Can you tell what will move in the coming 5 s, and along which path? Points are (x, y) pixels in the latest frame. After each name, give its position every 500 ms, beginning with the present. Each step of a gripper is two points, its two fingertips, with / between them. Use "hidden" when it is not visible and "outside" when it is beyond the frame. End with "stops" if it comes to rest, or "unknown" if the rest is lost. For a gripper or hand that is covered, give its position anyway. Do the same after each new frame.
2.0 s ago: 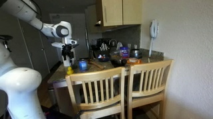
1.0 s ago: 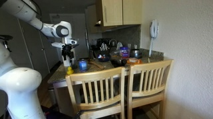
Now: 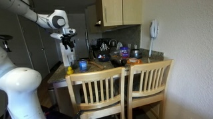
gripper: (73, 51)/(67, 49) (85, 44)/(82, 42) (85, 44)/(82, 41) (94, 46)/(92, 43) (94, 47)/(93, 44) (100, 54)/(99, 52) (99, 55)/(97, 53) (99, 56)/(97, 55) (99, 54)/(98, 52) (98, 55)/(96, 53) (98, 56)/(95, 54)

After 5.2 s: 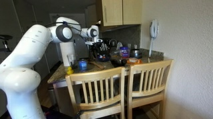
small white bottle with orange label: (102, 57) (102, 57) (102, 57) (102, 57) (102, 57) (102, 57) (102, 57) (102, 57) (102, 57) (102, 52) (98, 44)
gripper: (98, 56)/(94, 55) (97, 56)/(93, 55) (100, 52)/(97, 50) (101, 53)/(98, 50) (103, 55)/(100, 53) (102, 58)/(99, 56) (102, 57)/(99, 56) (101, 58)/(99, 57) (101, 58)/(99, 57) (102, 52)/(100, 50) (98, 43)/(97, 42)

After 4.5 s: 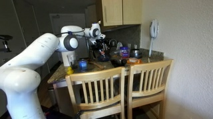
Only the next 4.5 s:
small white bottle with orange label: (102, 52) (97, 44) (92, 41) (91, 49) (90, 55) (89, 57) (88, 60) (88, 61) stops
gripper: (102, 51)/(100, 49) (98, 43)/(97, 41) (92, 39)/(91, 39) (91, 47)/(90, 47) (91, 53)/(90, 53) (89, 56)/(87, 56) (87, 60)/(86, 60) (91, 61)/(90, 61) (93, 62)/(92, 61) (95, 52)/(93, 50)

